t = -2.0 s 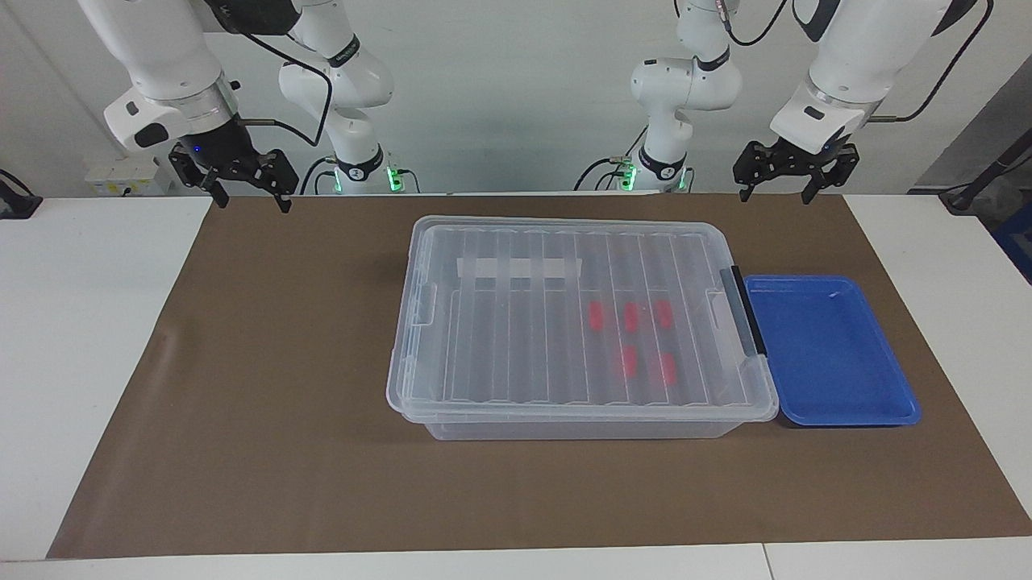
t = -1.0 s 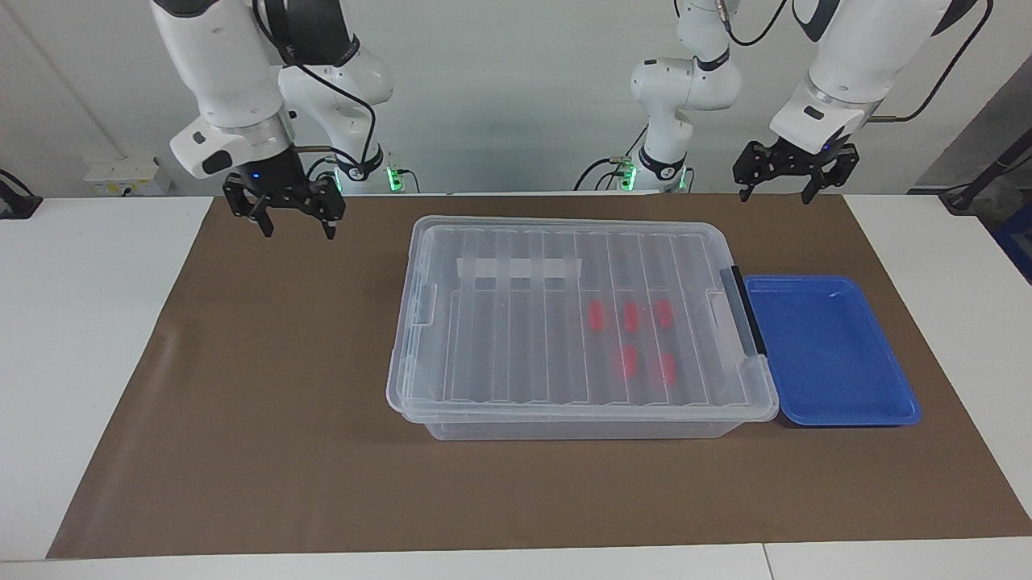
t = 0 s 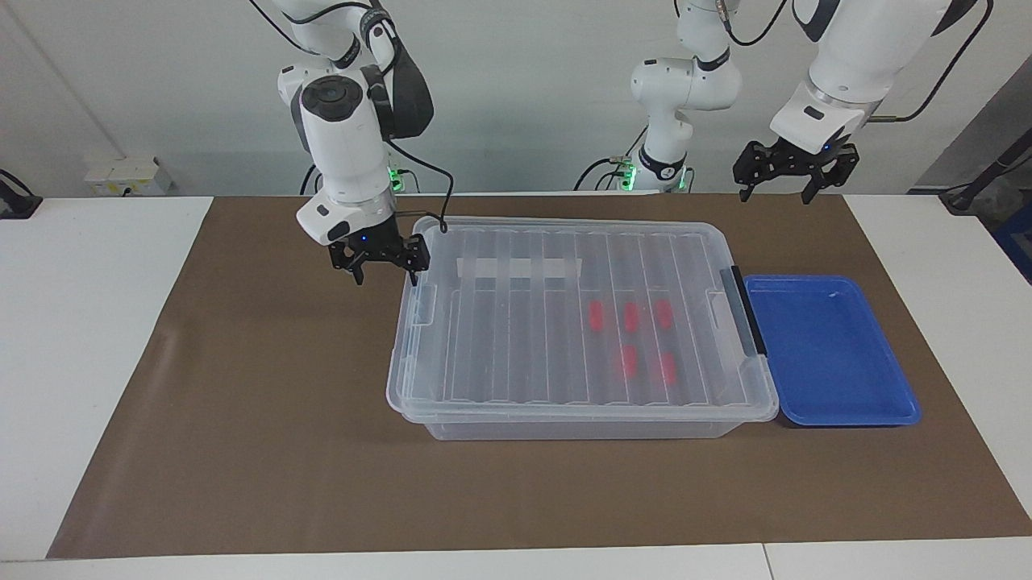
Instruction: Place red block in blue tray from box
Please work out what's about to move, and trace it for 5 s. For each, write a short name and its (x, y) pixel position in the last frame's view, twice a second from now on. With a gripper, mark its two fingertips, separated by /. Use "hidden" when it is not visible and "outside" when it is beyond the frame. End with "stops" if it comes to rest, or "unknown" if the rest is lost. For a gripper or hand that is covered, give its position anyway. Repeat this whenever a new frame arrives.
clear plastic lid: (576, 309) (576, 309) (561, 309) (531, 308) (490, 306) (448, 305) (430, 303) stops
robot's left gripper: (745, 198)/(802, 200) (745, 198)/(802, 200) (745, 198)/(802, 199) (743, 202)/(800, 201) (714, 247)/(768, 243) (671, 282)/(719, 275) (655, 312)/(699, 301) (655, 329)/(700, 321) (657, 341)/(703, 334) (647, 360)/(690, 353) (643, 366)/(686, 359)
robot's right gripper: (362, 281)/(413, 283) (365, 283)/(414, 284) (351, 288)/(400, 286) (319, 295)/(370, 290) (280, 298)/(331, 290) (241, 299)/(293, 286) (227, 297)/(279, 282) (236, 279)/(289, 266) (250, 220)/(308, 220) (236, 207)/(296, 210) (236, 208)/(295, 212)

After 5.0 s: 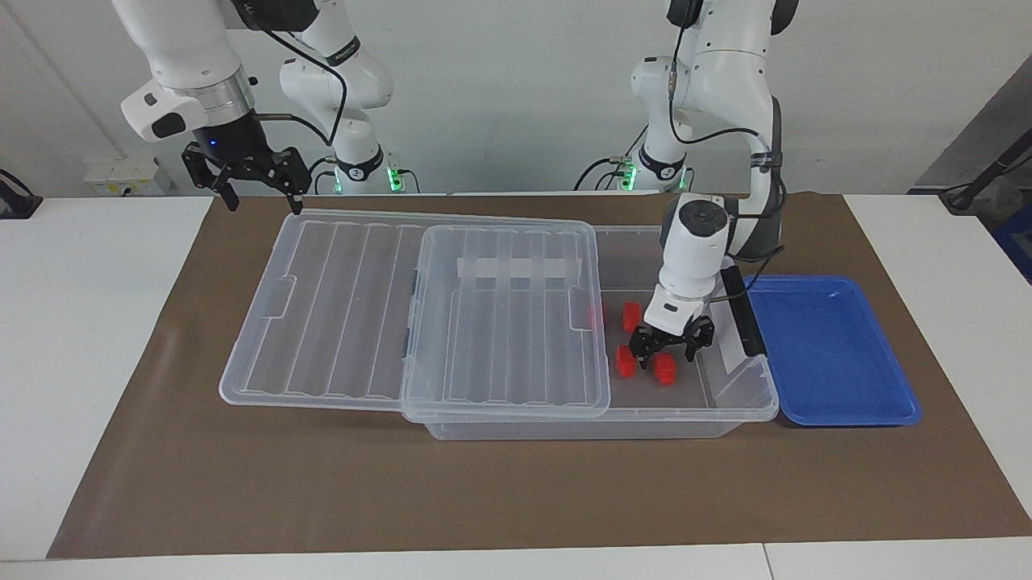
red block: (664, 369) (664, 369) (668, 369) (677, 341) (743, 292) (825, 271) (824, 293) (825, 310) (821, 323) (827, 335) (823, 346)
robot's left gripper: (643, 366)/(685, 359) (649, 368)/(677, 364) (655, 367)/(670, 365) (661, 339)/(676, 334) (731, 270)/(748, 267) (814, 263)/(832, 263) (808, 288)/(826, 289) (810, 307)/(827, 308) (804, 323)/(820, 322) (808, 332)/(823, 331) (808, 345)/(823, 343)
robot's right gripper: (237, 207)/(296, 211) (225, 205)/(283, 210) (220, 207)/(278, 212) (215, 212)/(273, 218) (218, 215)/(275, 221) (220, 215)/(276, 221) (237, 224)/(261, 227) (213, 272)/(214, 272) (212, 331)/(212, 331) (214, 351)/(214, 352) (240, 354)/(240, 354)

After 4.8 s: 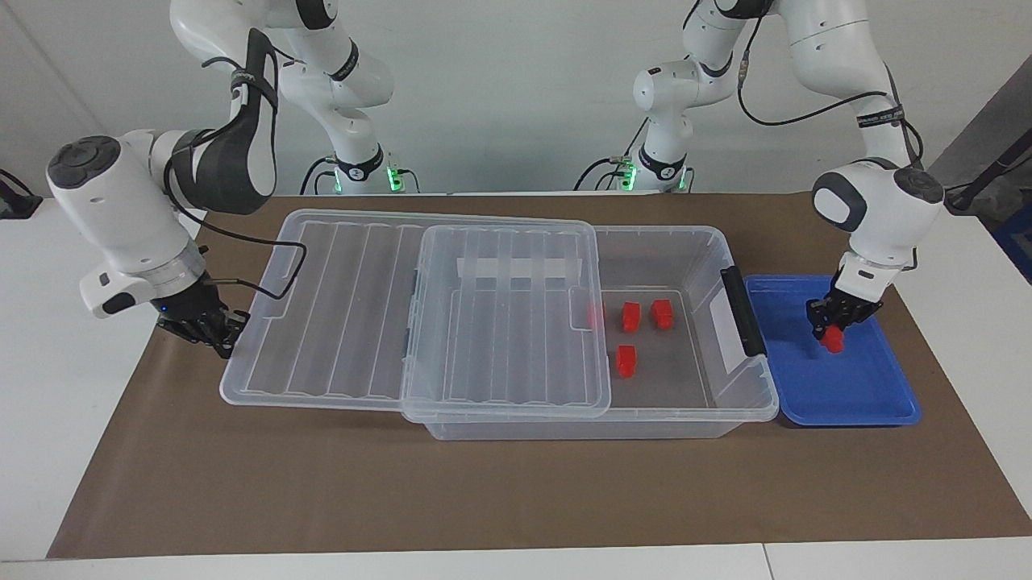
clear plastic lid: (429, 303) (456, 306) (492, 306) (525, 307) (552, 308) (575, 308) stops
red block: (832, 338) (805, 361) stops
robot's left gripper: (817, 337)/(832, 335) (792, 359)/(807, 357) (796, 359)/(812, 357) (787, 352)/(830, 348) (804, 281)/(852, 280) (745, 251)/(797, 249) (743, 194)/(799, 193) (753, 202)/(808, 199) (762, 205)/(816, 202) (751, 209)/(807, 207) (750, 215)/(805, 214)
robot's right gripper: (229, 353)/(229, 353) (258, 354)/(258, 354) (296, 353)/(297, 353) (338, 348)/(338, 347) (370, 341)/(371, 341) (391, 335)/(392, 335) (391, 335)/(392, 335) (355, 331)/(355, 331) (314, 306)/(315, 306) (254, 260)/(294, 264) (227, 219)/(284, 226)

